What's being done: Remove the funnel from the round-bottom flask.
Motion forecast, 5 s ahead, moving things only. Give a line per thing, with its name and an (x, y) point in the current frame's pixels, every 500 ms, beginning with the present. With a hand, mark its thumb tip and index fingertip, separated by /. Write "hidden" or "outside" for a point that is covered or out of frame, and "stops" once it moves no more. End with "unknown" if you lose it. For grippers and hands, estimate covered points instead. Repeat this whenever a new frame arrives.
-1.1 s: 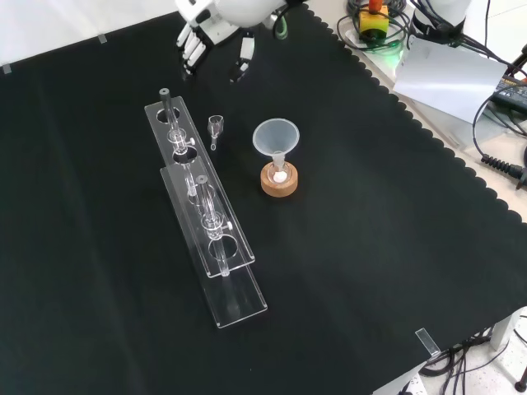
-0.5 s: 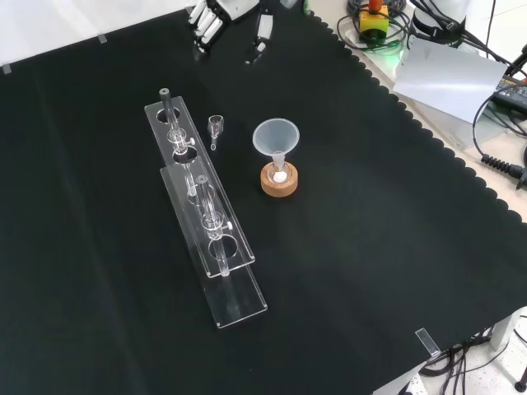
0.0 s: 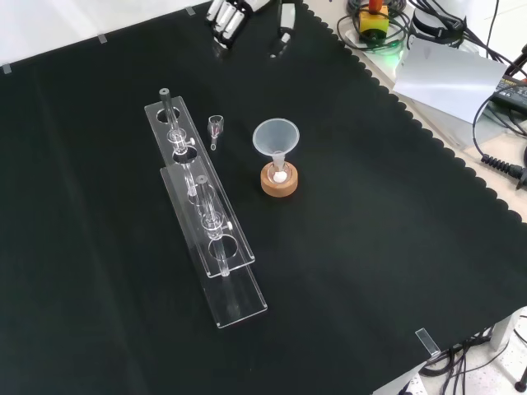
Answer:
five-fingered robot hand: (273, 56)/(220, 57) (303, 67)/(242, 76) (312, 88)/(250, 103) (321, 109)/(258, 131) (322, 115)/(258, 143) (324, 121)/(259, 152) (325, 126)/(260, 158) (322, 128)/(259, 161) (317, 129)/(254, 163) (312, 130)/(250, 164) (311, 129)/(250, 165)

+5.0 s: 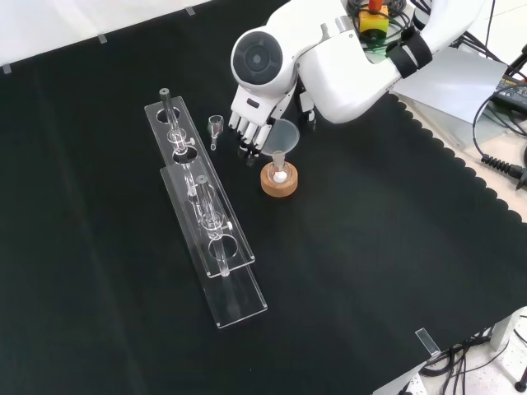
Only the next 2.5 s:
translucent plastic funnel: (277, 143) (278, 143) (281, 142) (279, 132) (276, 116) (272, 99)
five-fingered robot hand: (311, 129)/(250, 165) (310, 132)/(252, 166) (311, 131)/(256, 160) (309, 121)/(253, 149) (307, 106)/(247, 133) (303, 91)/(242, 116)

